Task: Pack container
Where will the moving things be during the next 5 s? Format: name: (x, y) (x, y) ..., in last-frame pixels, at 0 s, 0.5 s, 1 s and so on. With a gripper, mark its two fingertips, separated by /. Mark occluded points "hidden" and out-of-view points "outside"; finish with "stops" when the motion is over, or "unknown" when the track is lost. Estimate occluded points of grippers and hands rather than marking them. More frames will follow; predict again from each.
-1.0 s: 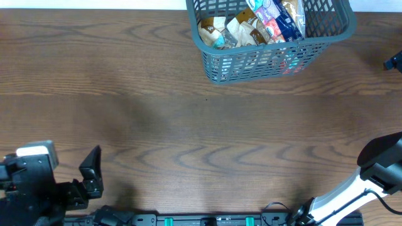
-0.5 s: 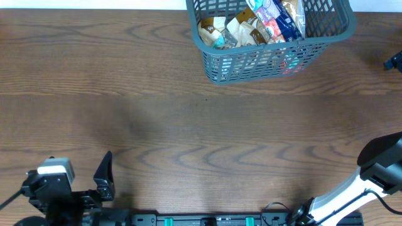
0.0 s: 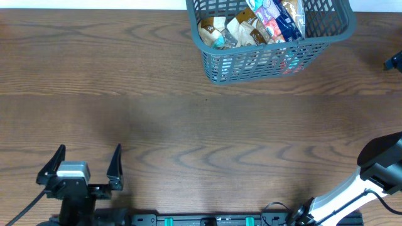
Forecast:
robot's left gripper: (66, 145)/(113, 146) (68, 133)/(114, 135) (73, 123)/(117, 124) (89, 123)/(127, 124) (95, 126)/(131, 127) stops
robot's right gripper: (391, 71)/outside (391, 71)/outside (392, 71)/outside (392, 71)/outside (392, 71)/outside (392, 71)/outside (392, 71)/outside (391, 71)/outside (394, 69)/outside (383, 55)/outside (371, 84)/(396, 108)

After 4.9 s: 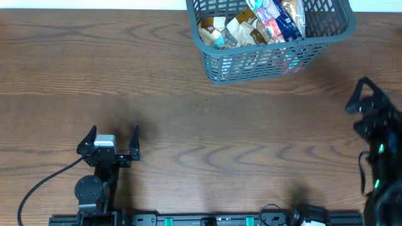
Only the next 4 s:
robot's right gripper: (368, 82)/(393, 109) (349, 97)/(382, 108) (319, 114)/(359, 121) (299, 119)/(335, 122) (290, 123)/(325, 125) (287, 125)/(321, 126) stops

